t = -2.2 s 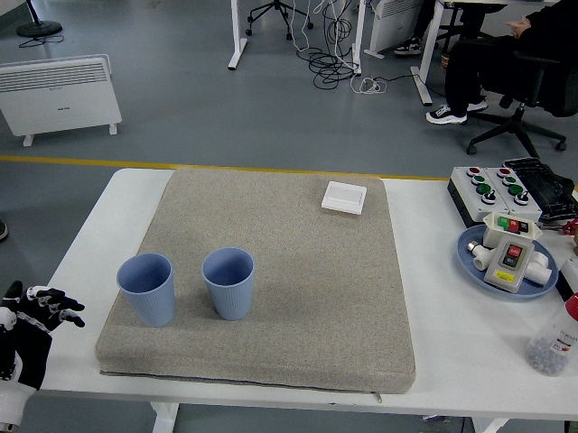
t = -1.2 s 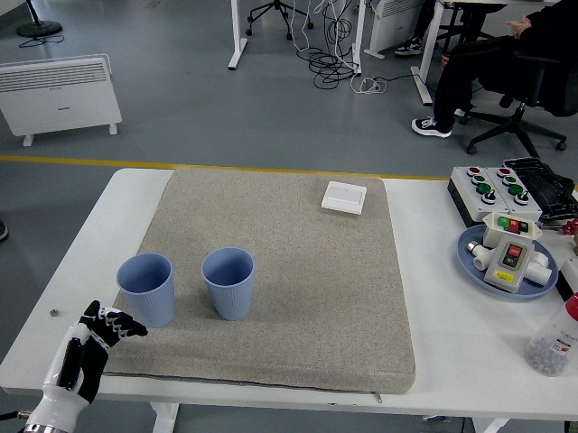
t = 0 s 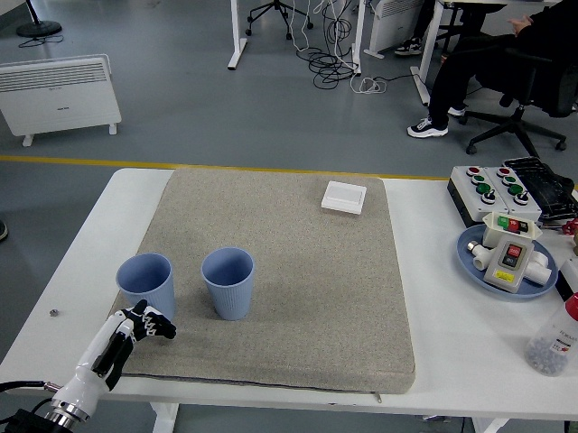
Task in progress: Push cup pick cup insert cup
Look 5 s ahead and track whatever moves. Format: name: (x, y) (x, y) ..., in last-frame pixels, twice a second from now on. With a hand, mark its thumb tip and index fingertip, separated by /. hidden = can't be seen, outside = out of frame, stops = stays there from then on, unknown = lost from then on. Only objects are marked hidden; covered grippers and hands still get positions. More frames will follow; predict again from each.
blue ribbed cup: (147, 289) (147, 285) (148, 280) (150, 274) (154, 268) (157, 263) (158, 258) (159, 254) (160, 249) (161, 245) (163, 240)
black and white robot hand: (144, 301)/(164, 318) (140, 296)/(161, 313) (139, 291)/(159, 308) (139, 282)/(158, 300) (143, 275)/(162, 292) (148, 270)/(167, 287) (150, 265)/(168, 282) (154, 260)/(170, 277) (156, 253)/(172, 272) (155, 251)/(170, 268) (159, 244)/(172, 262)

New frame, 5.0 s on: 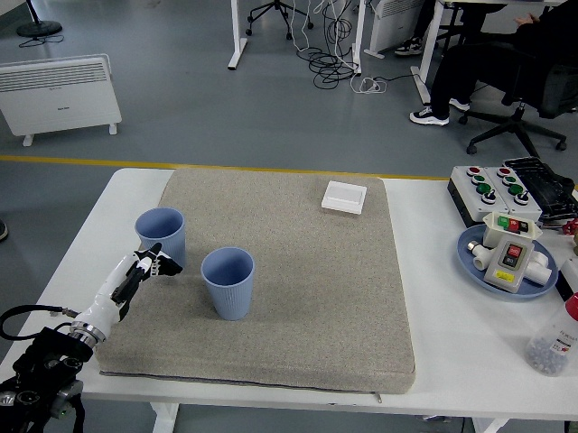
blue ribbed cup: (229, 282) (229, 282) (229, 282) (229, 282) (229, 282) (229, 282) (229, 282) (229, 283) (230, 284) (231, 284) (224, 246)
black and white robot hand: (159, 244)/(172, 262) (162, 244)/(174, 261) (166, 240)/(178, 257) (158, 243)/(172, 259) (129, 229)/(144, 239) (192, 228)/(201, 211) (244, 285)/(254, 232) (245, 307)/(261, 245) (238, 307)/(258, 252) (234, 303)/(256, 256) (229, 264)/(246, 214)

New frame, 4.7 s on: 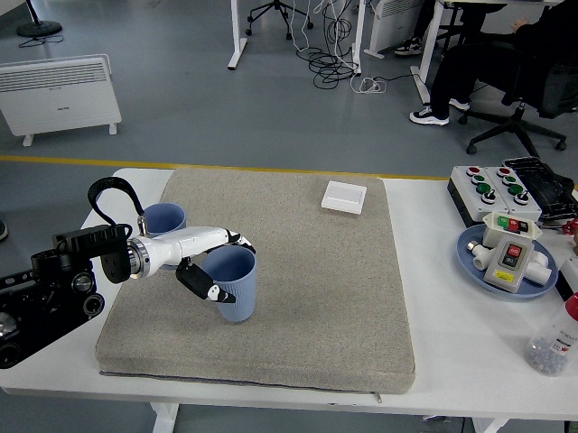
blue ribbed cup: (231, 281) (219, 222) (170, 162) (159, 179) (150, 190) (151, 195) (159, 218) (163, 227) stops
black and white robot hand: (235, 300)/(256, 253) (226, 240)/(240, 188) (179, 180)/(187, 126) (169, 196)/(177, 147) (160, 206)/(168, 161) (162, 210)/(168, 165) (174, 210)/(172, 157) (181, 203)/(173, 148) (171, 143)/(162, 101) (105, 80)/(115, 78) (16, 138)/(30, 137)

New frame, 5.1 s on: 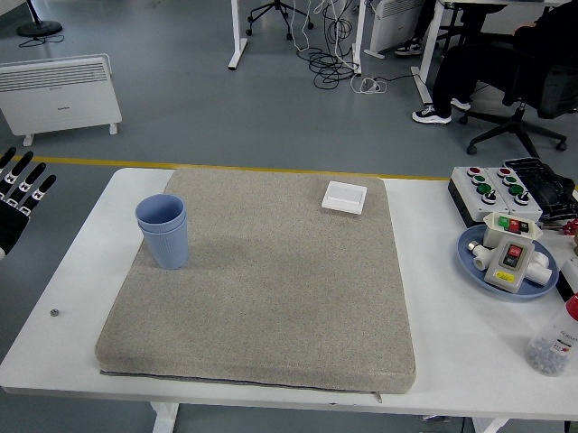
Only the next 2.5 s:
black and white robot hand: (0, 153)/(14, 149) (0, 207)/(19, 184) (0, 224)/(28, 200) (0, 232)/(29, 209) (0, 235)/(25, 212) (0, 236)/(19, 213)

